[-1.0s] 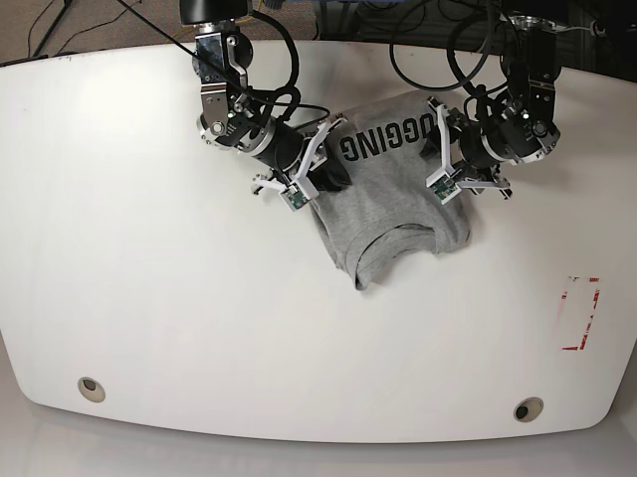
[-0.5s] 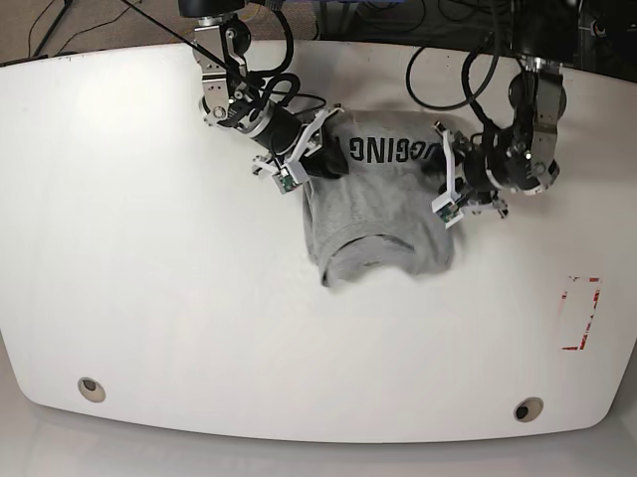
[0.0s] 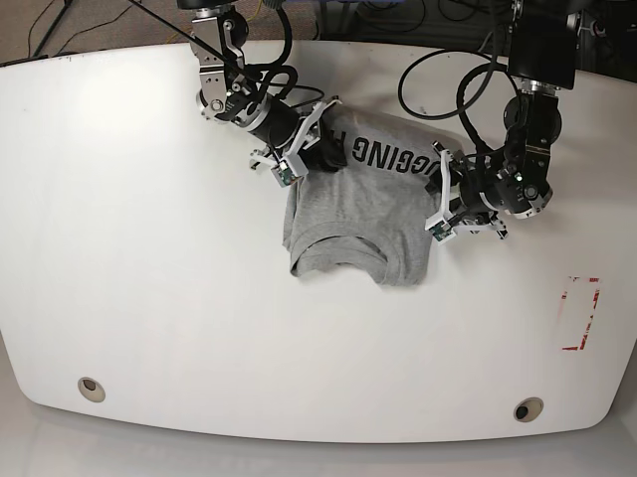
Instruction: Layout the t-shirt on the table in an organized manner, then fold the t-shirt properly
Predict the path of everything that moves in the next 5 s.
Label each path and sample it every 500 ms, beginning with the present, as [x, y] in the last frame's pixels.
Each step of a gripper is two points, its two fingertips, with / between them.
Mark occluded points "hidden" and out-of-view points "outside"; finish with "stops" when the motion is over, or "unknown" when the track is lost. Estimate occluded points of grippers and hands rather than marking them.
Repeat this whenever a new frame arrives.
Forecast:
grey printed t-shirt: [369, 196] [369, 196] [369, 196] [369, 196] [390, 199] [456, 193] [537, 180] [597, 167] [613, 162] stops
robot's left gripper: [440, 212]/[427, 196] [448, 233]/[435, 214] [382, 261]/[366, 242] [331, 238]/[312, 224] [359, 214]/[342, 205] [447, 203]/[432, 194] [541, 182]/[527, 172] [598, 170]/[583, 162] [613, 173]/[598, 165] [616, 285]/[598, 274] [526, 266]/[506, 256]
robot's right gripper: [339, 170]/[333, 174] [317, 211]/[310, 216] [246, 242]/[238, 246] [212, 244]/[204, 248] [213, 244]/[205, 247] [213, 244]/[205, 247] [219, 244]/[211, 247] [219, 244]/[211, 247] [220, 237]/[212, 240] [210, 241]/[203, 245] [194, 215]/[186, 218]

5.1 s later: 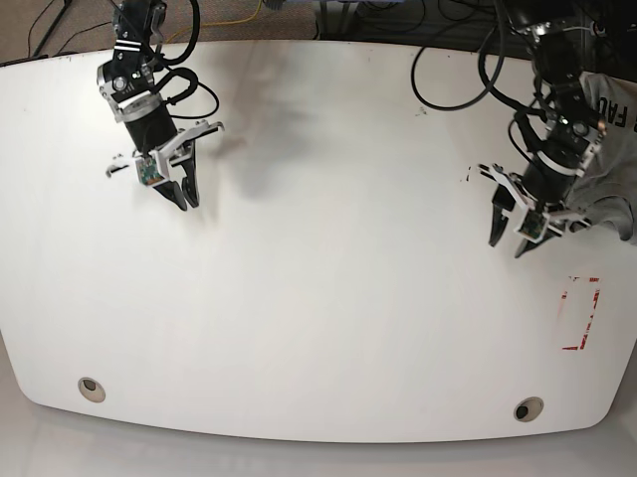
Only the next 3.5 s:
robot's left gripper: [513, 253]/[492, 243] [490, 153]/[468, 145] [474, 38]/[453, 31] outside outside outside outside [465, 2]/[450, 0]
robot's right gripper: [189, 205]/[181, 208] [186, 142]/[178, 144] [199, 65]/[191, 67] outside outside outside outside outside

